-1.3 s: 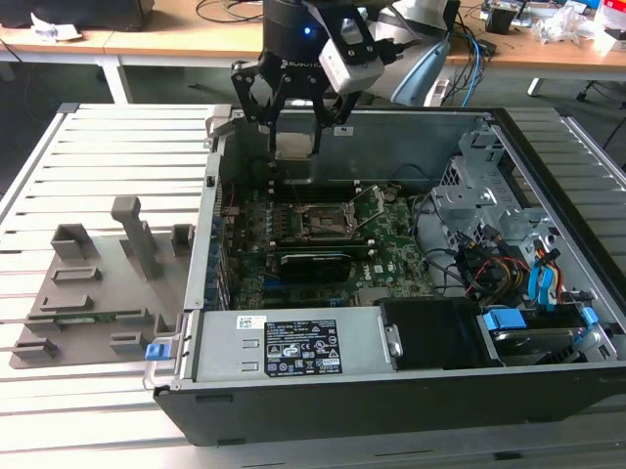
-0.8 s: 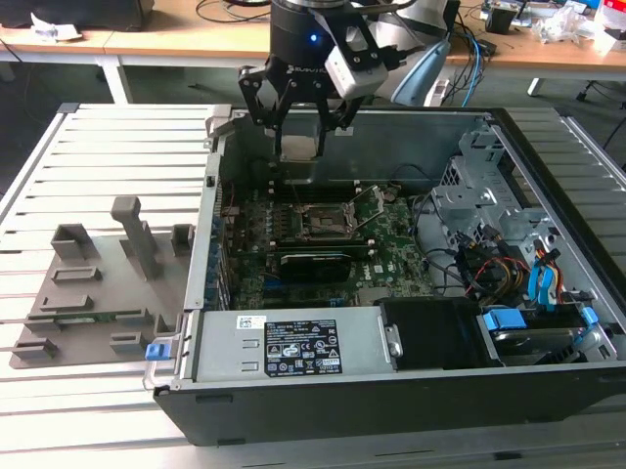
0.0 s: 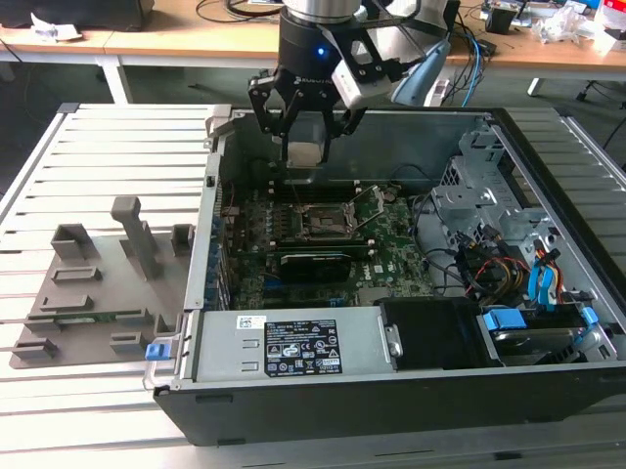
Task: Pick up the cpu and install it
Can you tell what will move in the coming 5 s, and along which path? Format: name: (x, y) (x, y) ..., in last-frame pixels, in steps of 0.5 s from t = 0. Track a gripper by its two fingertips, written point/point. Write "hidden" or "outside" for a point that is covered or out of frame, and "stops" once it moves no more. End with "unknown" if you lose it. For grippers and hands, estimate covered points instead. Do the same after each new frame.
square silver CPU: (304, 155) (314, 165) (323, 174) (333, 183) (340, 188) (345, 189) stops
gripper: (319, 168)/(286, 168) (335, 173)/(303, 173) (347, 183)/(316, 183) (350, 192)/(320, 192) (354, 198)/(324, 198) (359, 199)/(329, 199) stops

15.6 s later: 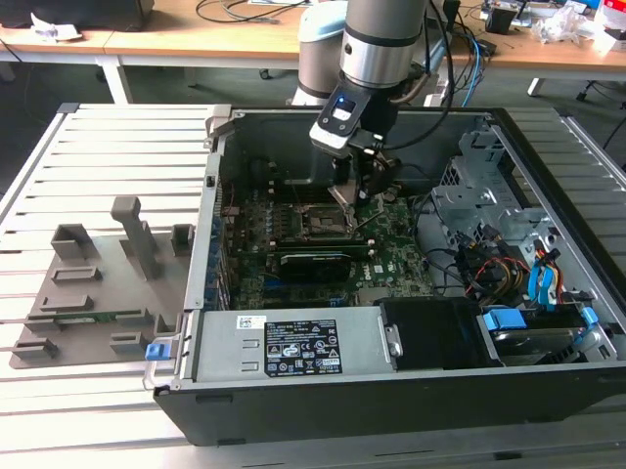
square silver CPU: (347, 194) (347, 194) (347, 194) (347, 194) (347, 194) (346, 194) (345, 197) (344, 201) (343, 203) (341, 204) (336, 205)
gripper: (357, 211)/(341, 192) (355, 211)/(341, 191) (354, 212)/(342, 191) (352, 212)/(343, 191) (350, 212)/(344, 191) (349, 213)/(343, 191) (348, 216)/(342, 195) (347, 219)/(341, 198) (346, 221)/(340, 200) stops

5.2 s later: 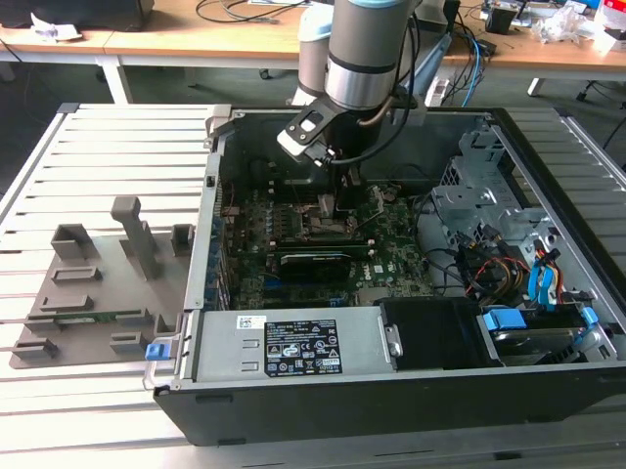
square silver CPU: (335, 205) (333, 207) (332, 209) (331, 210) (330, 212) (329, 214) (327, 215) stops
gripper: (339, 222)/(334, 202) (334, 222)/(329, 201) (332, 224)/(327, 203) (331, 227)/(327, 206) (331, 229)/(327, 208) (330, 231)/(326, 211) (329, 231)/(325, 211) (327, 234)/(324, 214) stops

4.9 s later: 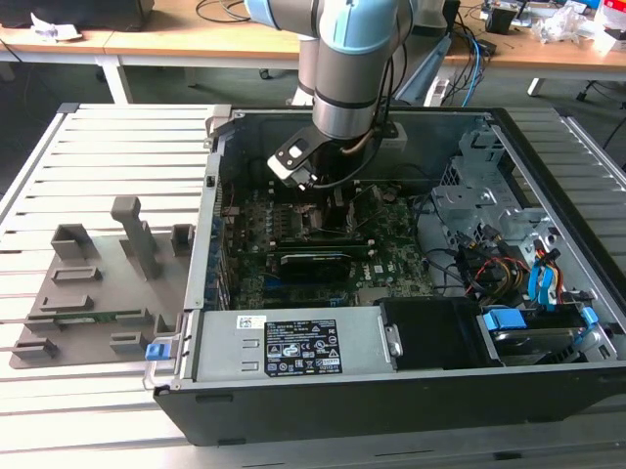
gripper: (327, 237)/(324, 215) (328, 236)/(324, 213) (327, 235)/(323, 212) (328, 239)/(324, 215) (328, 235)/(324, 211) (328, 235)/(324, 211) (329, 234)/(325, 210) (329, 223)/(325, 203) (328, 214)/(327, 206) (328, 205)/(328, 205) (329, 196)/(329, 196)

